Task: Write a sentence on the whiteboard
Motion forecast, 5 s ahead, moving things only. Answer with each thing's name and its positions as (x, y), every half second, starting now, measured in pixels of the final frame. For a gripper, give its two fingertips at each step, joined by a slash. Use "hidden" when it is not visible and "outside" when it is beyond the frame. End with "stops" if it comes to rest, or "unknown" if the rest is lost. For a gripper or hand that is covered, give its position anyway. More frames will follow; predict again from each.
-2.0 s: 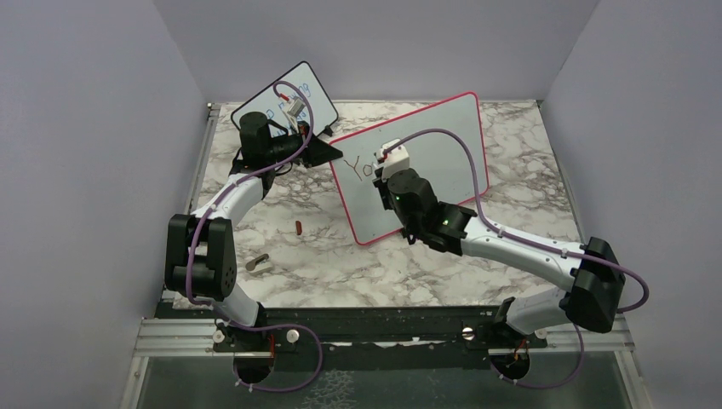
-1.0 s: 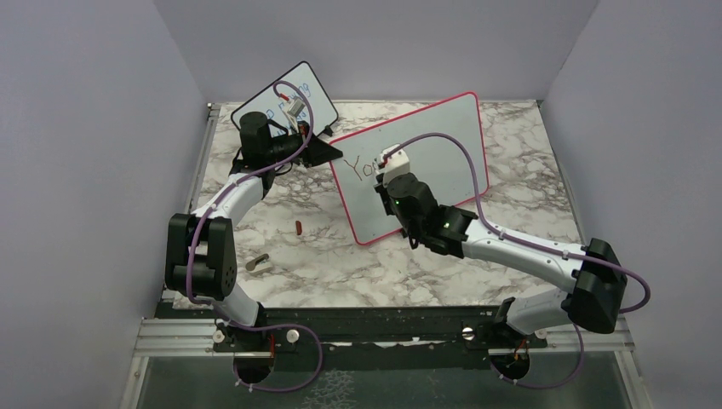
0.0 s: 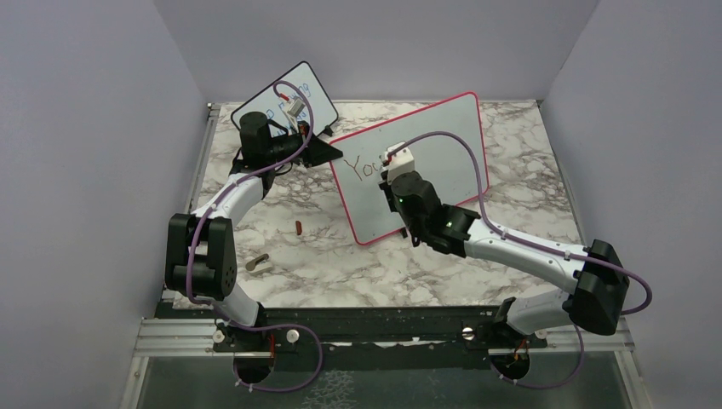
white marker pen: (386, 180) (387, 177) (387, 176) (388, 175) (389, 178) (394, 177) (400, 171) stops
robot's right gripper: (390, 180)/(393, 179) (391, 176)/(395, 174) (390, 174)/(393, 172) (391, 176)/(395, 175) (393, 181)/(396, 179) (396, 182)/(400, 181) (401, 170)/(405, 169) stops

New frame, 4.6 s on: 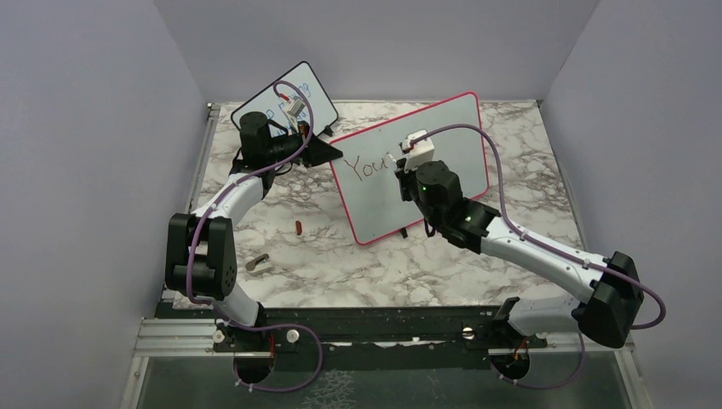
white marker pen: (402, 167) (403, 166) (403, 165) (404, 167) (406, 171) (406, 172) (406, 169) (407, 167) (413, 165) stops
robot's right gripper: (398, 169)/(402, 168) (401, 168)/(405, 166) (401, 167)/(405, 165) (402, 169)/(406, 168) (406, 177)/(410, 176) (406, 177)/(410, 176) (405, 172)/(409, 171) (407, 169)/(410, 168) stops

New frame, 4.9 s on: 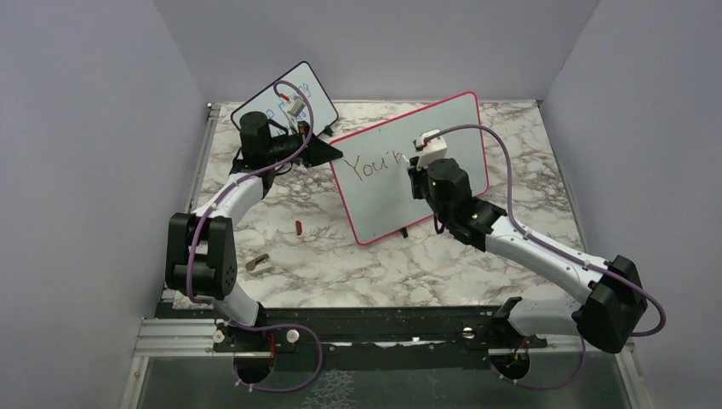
white marker pen: (414, 165) (416, 164) (419, 162) (417, 160) (416, 159) (416, 160) (416, 164) (416, 166) (418, 166) (422, 164) (434, 161)
robot's right gripper: (411, 169)/(415, 168) (414, 167)/(418, 166) (417, 165)/(420, 164) (415, 163)/(419, 162) (412, 163)/(415, 162) (411, 165)/(415, 164) (411, 170)/(415, 168) (413, 172)/(416, 171) (418, 172)/(421, 171) (420, 171)/(423, 169) (431, 167)/(435, 166)

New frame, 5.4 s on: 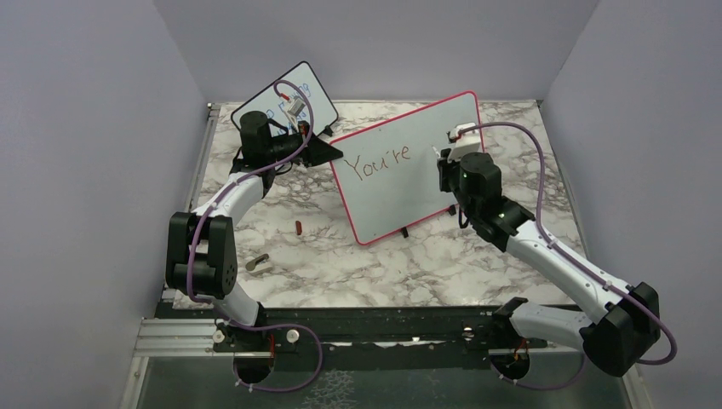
white marker pen: (444, 158) (440, 151) (436, 143) (434, 142) (435, 145) (436, 151) stops
robot's right gripper: (441, 161)/(445, 161) (435, 156)/(439, 155) (432, 144)/(435, 143) (430, 145)/(434, 144) (430, 151)/(434, 150) (432, 162)/(435, 161) (434, 164)/(437, 163) (435, 162)/(439, 161) stops

